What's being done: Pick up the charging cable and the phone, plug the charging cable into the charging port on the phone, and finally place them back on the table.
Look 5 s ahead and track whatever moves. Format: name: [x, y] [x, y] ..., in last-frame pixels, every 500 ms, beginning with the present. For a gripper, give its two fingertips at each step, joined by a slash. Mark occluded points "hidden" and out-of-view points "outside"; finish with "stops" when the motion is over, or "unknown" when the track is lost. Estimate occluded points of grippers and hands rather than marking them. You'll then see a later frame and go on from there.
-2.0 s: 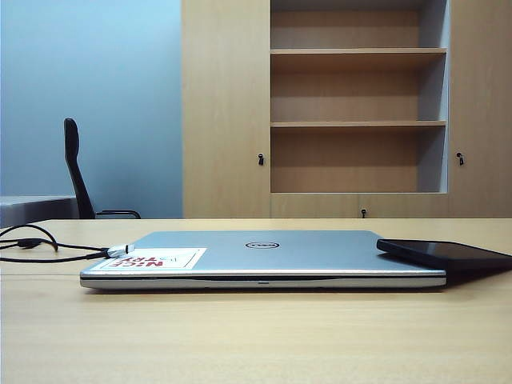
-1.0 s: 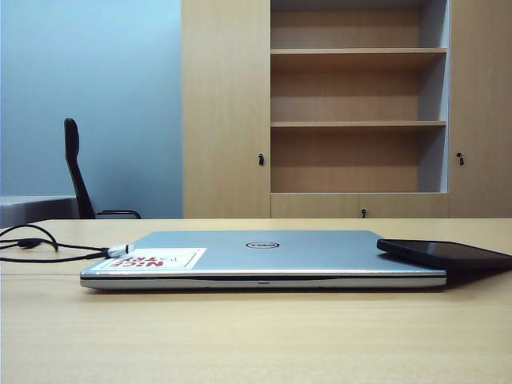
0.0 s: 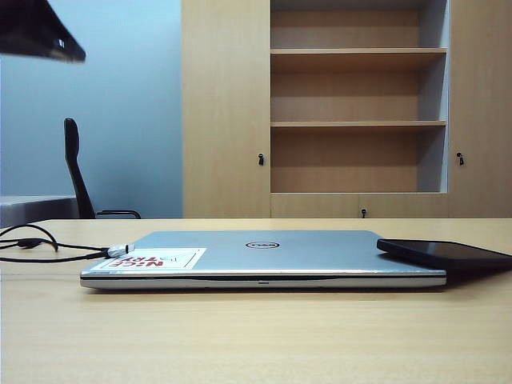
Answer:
black charging cable: [67, 253] [67, 253] [67, 253] [67, 253] [67, 253] [67, 253] [69, 253] [69, 253] [69, 253] [65, 243] [56, 206]
robot's left gripper: [82, 56]/[84, 56] [95, 129]/[97, 129] [85, 187]/[86, 188] [74, 219]/[81, 238] [90, 227]/[96, 249] [81, 250]/[86, 272] [86, 241]/[92, 263] [88, 244]/[94, 267] [97, 253]/[102, 275] [101, 263]/[101, 266] [103, 186]/[105, 187]

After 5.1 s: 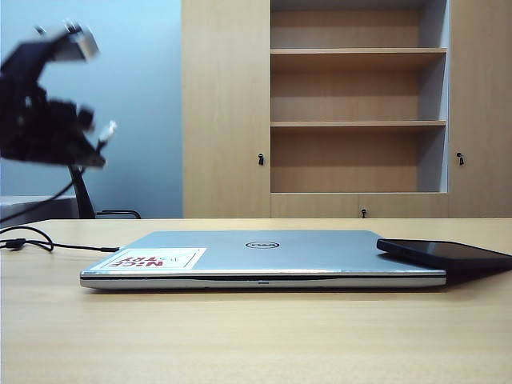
black charging cable: [54, 200] [72, 210] [91, 242] [90, 260] stops
black smartphone: [446, 254] [446, 254] [446, 254] [446, 254] [446, 254] [446, 254] [446, 254] [444, 254] [438, 251] [439, 251] [430, 246]
robot's left gripper: [101, 169]/[104, 170] [151, 147]/[153, 147] [168, 199]/[170, 198] [157, 233]/[160, 233] stops
robot's right gripper: outside outside [486, 47]/[487, 48] outside [474, 182]/outside [450, 219]/[501, 278] [450, 231]/[494, 291] [438, 223]/[476, 282] [438, 222]/[473, 277] [442, 222]/[479, 275] [448, 230]/[474, 267]

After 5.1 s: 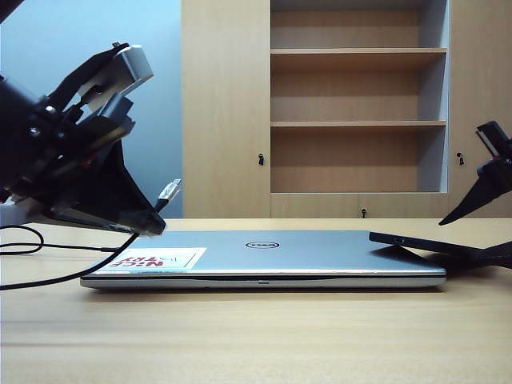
black smartphone: [428, 245] [427, 245] [421, 243] [405, 243] stops
robot's right gripper: [448, 231]/[474, 266] [448, 232]/[474, 268] [433, 236]/[460, 269] [445, 249]/[452, 258] [434, 229]/[460, 265] [419, 213]/[449, 269] [418, 228]/[454, 277] [421, 228]/[457, 277] [418, 228]/[454, 276] [412, 228]/[445, 276] [408, 221]/[440, 268]

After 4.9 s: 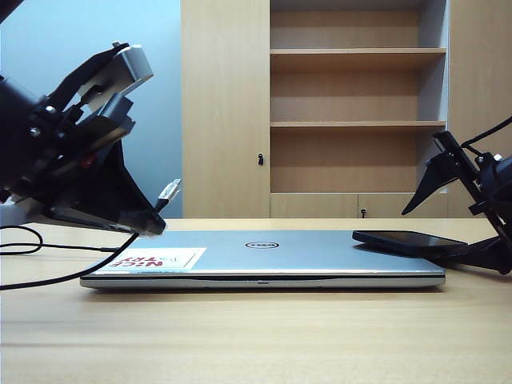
black charging cable: [90, 258] [90, 258] [90, 258] [90, 258] [93, 260] [102, 272] [106, 273] [106, 273] [106, 273] [109, 276] [119, 292]
black smartphone: [410, 243] [405, 240] [398, 234] [393, 226] [425, 191] [498, 170] hidden hidden hidden hidden [417, 196]
robot's left gripper: [159, 230]/[162, 230] [159, 230]/[162, 230] [159, 230]/[162, 230] [159, 230]/[162, 230] [158, 231]/[161, 231] [176, 250]/[179, 250] [181, 250]/[184, 249] [181, 250]/[184, 249] [181, 250]/[184, 249] [181, 250]/[184, 250] [213, 264]/[217, 263]
robot's right gripper: [409, 221]/[440, 268] [412, 227]/[436, 262] [419, 236]/[430, 253] [418, 232]/[422, 238] [440, 173]/[444, 177] outside outside outside outside outside [410, 174]/[415, 178]

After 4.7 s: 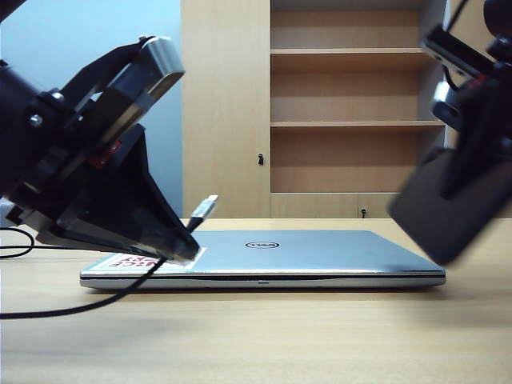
black charging cable: [112, 281] [125, 303] [130, 316] [133, 309] [135, 303] [135, 301] [136, 301] [136, 301] [135, 302] [133, 314] [132, 318]
black smartphone: [450, 205] [385, 186] [334, 177] [301, 174] [269, 171] [254, 173] [256, 177] [258, 179] [258, 178] [254, 186] [251, 184]
robot's left gripper: [190, 254]/[193, 253] [216, 272]/[220, 270] [215, 298]/[219, 296] [219, 296]/[224, 293] [240, 261]/[244, 257] [240, 261]/[244, 257] [240, 261]/[244, 257] [240, 261]/[244, 258] [240, 262]/[244, 258] [235, 276]/[239, 273] [235, 276]/[239, 273]
robot's right gripper: [460, 203]/[466, 207] [375, 169]/[378, 174] [325, 158]/[328, 164] [277, 165]/[279, 170] [272, 163]/[274, 168] [257, 164]/[259, 170] [260, 174]/[263, 179] [261, 176]/[263, 182] [260, 175]/[262, 180] [252, 183]/[255, 188] [252, 183]/[255, 188]

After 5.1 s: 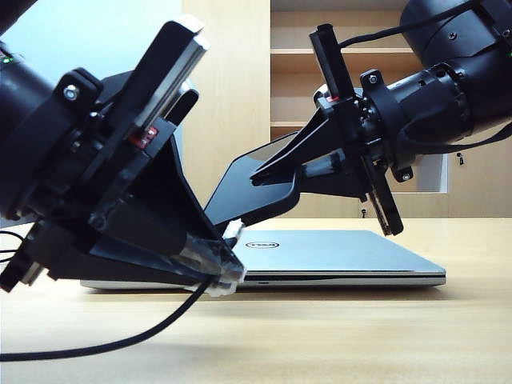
black charging cable: [132, 318] [133, 317] [134, 311] [134, 307] [134, 306] [134, 306] [134, 306] [135, 303] [134, 306] [132, 310] [132, 310]
black smartphone: [250, 183] [249, 185] [251, 184] [250, 180] [251, 177] [252, 174] [252, 175] [254, 176] [248, 175] [243, 171] [244, 168]
robot's left gripper: [235, 277]/[240, 273] [236, 277]/[240, 273] [237, 271]/[241, 268] [239, 266]/[243, 262] [240, 263]/[244, 259] [239, 265]/[243, 261] [239, 265]/[243, 261] [242, 259]/[246, 255] [236, 269]/[241, 265] stops
robot's right gripper: [250, 181]/[253, 187] [249, 178]/[252, 184] [253, 182]/[256, 188] [248, 169]/[250, 175] [258, 168]/[261, 173] [256, 167]/[259, 173] [257, 167]/[259, 173] [259, 170]/[261, 176] [258, 169]/[260, 175] [245, 166]/[247, 172] [249, 160]/[252, 166]

